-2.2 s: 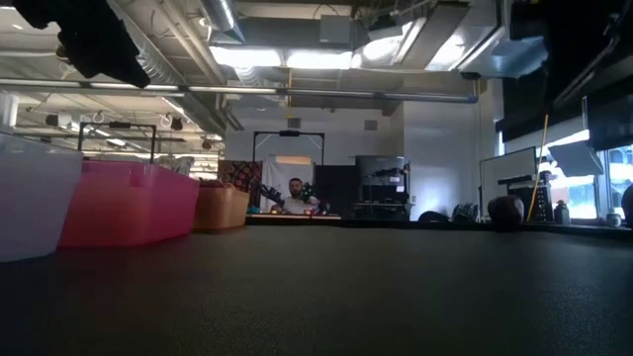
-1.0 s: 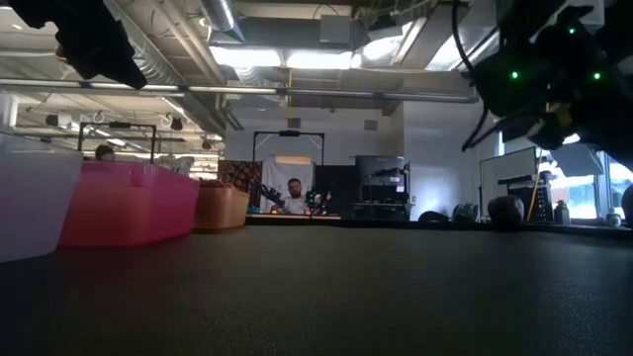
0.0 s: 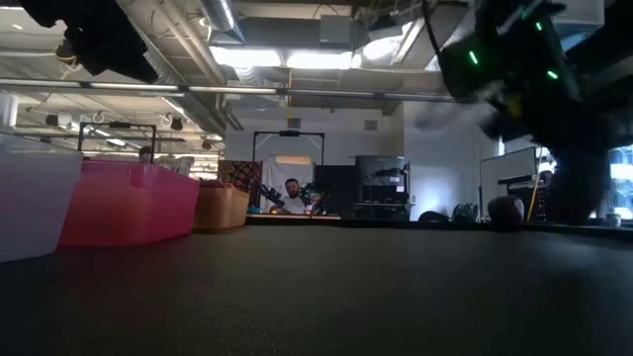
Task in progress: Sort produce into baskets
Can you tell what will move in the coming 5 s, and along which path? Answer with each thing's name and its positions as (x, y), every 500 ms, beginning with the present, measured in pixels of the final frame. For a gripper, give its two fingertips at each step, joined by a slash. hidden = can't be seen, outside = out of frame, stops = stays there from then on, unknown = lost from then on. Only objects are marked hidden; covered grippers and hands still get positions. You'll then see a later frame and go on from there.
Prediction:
red apple: (572, 198) (409, 133) (339, 81) (310, 63) (308, 38) (307, 2) hidden hidden (335, 122) (345, 140) (362, 171)
left gripper: (149, 84)/(158, 77) (208, 78)/(207, 44) (277, 77)/(289, 42) (301, 79)/(315, 43) (299, 53)/(315, 27) (291, 11)/(306, 0) (282, 10)/(298, 5) (281, 36)/(295, 17) (280, 62)/(292, 29) (279, 74)/(290, 37) (277, 78)/(287, 43)
right gripper: (557, 200)/(586, 205) (420, 125)/(433, 139) (351, 73)/(364, 92) (323, 56)/(337, 77) (323, 33)/(338, 51) (323, 0)/(339, 8) (324, 15)/(339, 17) (331, 52)/(346, 59) (338, 90)/(352, 102) (351, 124)/(365, 138) (368, 156)/(382, 171)

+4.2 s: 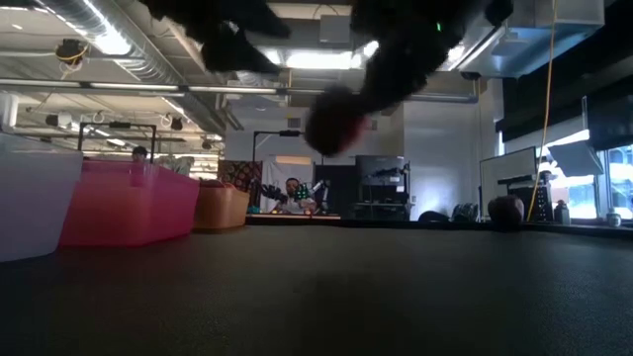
red apple: (335, 122) (352, 152) (368, 183) (383, 208) (387, 209) (387, 209) (386, 209) (388, 206) (325, 175) (261, 144) (207, 141)
left gripper: (280, 72)/(291, 34) (278, 76)/(289, 39) (276, 79)/(287, 45) (280, 88)/(290, 56) (305, 116)/(318, 87) (374, 157)/(389, 139) (381, 201)/(405, 181) (388, 205)/(407, 186) (321, 177)/(341, 160) (254, 150)/(276, 135) (197, 148)/(223, 135)
right gripper: (340, 105)/(355, 119) (358, 137)/(372, 152) (376, 169)/(388, 184) (398, 187)/(411, 199) (441, 147)/(460, 141) (476, 152)/(497, 162) (484, 162)/(502, 175) (479, 160)/(493, 173) (457, 160)/(468, 170) (436, 160)/(444, 166) (417, 175)/(422, 178)

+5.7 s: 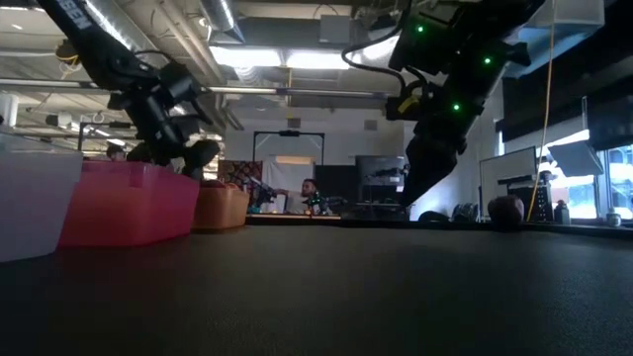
left gripper: (171, 186)/(199, 179) (162, 186)/(200, 181) (169, 175)/(200, 173) (180, 155)/(205, 154) (215, 130)/(234, 117) (235, 125)/(250, 108) stops
right gripper: (401, 204)/(405, 207) (398, 204)/(403, 207) (399, 204)/(404, 207) (404, 205)/(408, 208) (425, 175)/(430, 178) (444, 173)/(462, 154) (460, 183)/(481, 162) (476, 194)/(497, 177) (492, 212)/(507, 189) (496, 219)/(510, 195) (496, 223)/(514, 204)

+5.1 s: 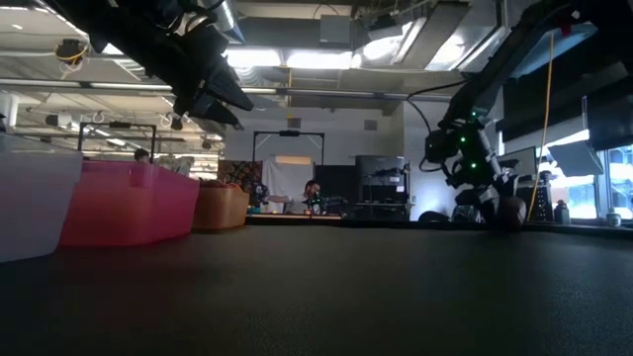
dark red pear: (508, 213) (504, 213) (432, 210) (379, 206) (373, 214) (376, 214) (376, 214) (369, 212) (356, 209) (344, 201) (333, 186)
left gripper: (238, 125)/(253, 107) (238, 125)/(253, 107) (238, 125)/(253, 107) (238, 125)/(253, 107) (239, 124)/(253, 106) (239, 122)/(253, 105) (239, 122)/(253, 104) (250, 130)/(265, 112) (268, 145)/(286, 127) (285, 156)/(303, 139) (300, 163)/(317, 146)
right gripper: (496, 223)/(515, 206) (491, 223)/(512, 207) (421, 221)/(438, 208) (360, 216)/(381, 203) (349, 213)/(373, 195) (384, 211)/(395, 200) (385, 211)/(392, 201) (370, 214)/(378, 201) (360, 219)/(368, 203) (353, 216)/(360, 200) (349, 203)/(355, 190)

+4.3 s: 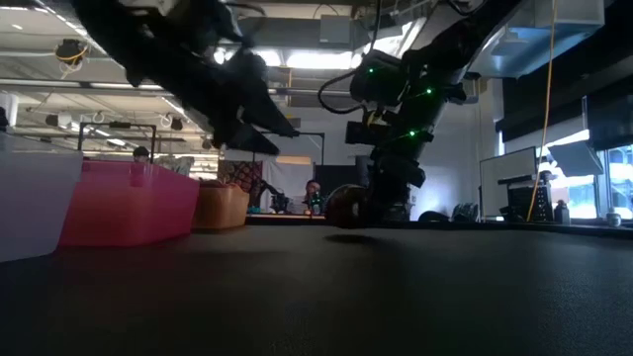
dark red pear: (349, 207) (337, 192) (326, 177) (318, 145) (318, 88) (315, 55) (314, 33) (313, 19) (314, 45) (317, 91) (318, 132)
left gripper: (279, 153)/(298, 135) (294, 161)/(311, 143) (309, 168)/(325, 151) (318, 147)/(334, 130) (318, 86)/(334, 68) (316, 53)/(330, 33) (315, 33)/(325, 14) (310, 23)/(320, 4) (293, 44)/(301, 20) (277, 81)/(283, 54) (290, 122)/(298, 100)
right gripper: (354, 222)/(362, 205) (351, 209)/(357, 194) (347, 196)/(351, 183) (342, 178)/(345, 166) (335, 155)/(337, 140) (341, 106)/(345, 84) (335, 58)/(342, 25) (326, 35)/(332, 6) (326, 52)/(327, 30) (326, 89)/(324, 70) (325, 126)/(322, 111)

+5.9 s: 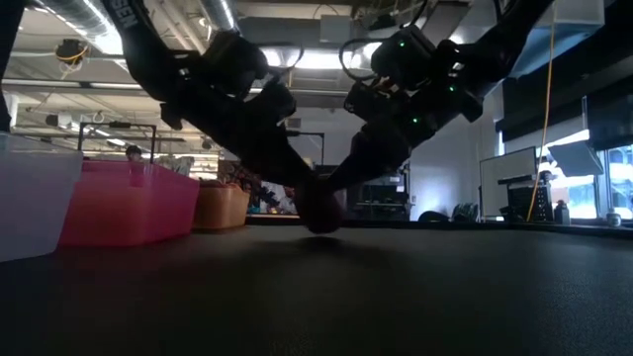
dark red pear: (319, 206) (337, 213) (337, 211) (335, 208) (329, 204) (326, 206) (294, 167) (234, 130) (184, 146) hidden hidden
left gripper: (312, 195)/(324, 184) (316, 206)/(327, 196) (318, 206)/(328, 196) (325, 196)/(343, 184) (328, 194)/(345, 181) (322, 201)/(341, 187) (287, 170)/(311, 161) (226, 135)/(250, 127) (174, 153)/(201, 147) (157, 180)/(189, 176) (154, 187)/(190, 183)
right gripper: (323, 193)/(319, 185) (319, 199)/(318, 191) (364, 222)/(362, 208) (354, 224)/(356, 207) (348, 225)/(350, 208) (345, 225)/(348, 209) (358, 202)/(356, 193) (366, 194)/(362, 189) stops

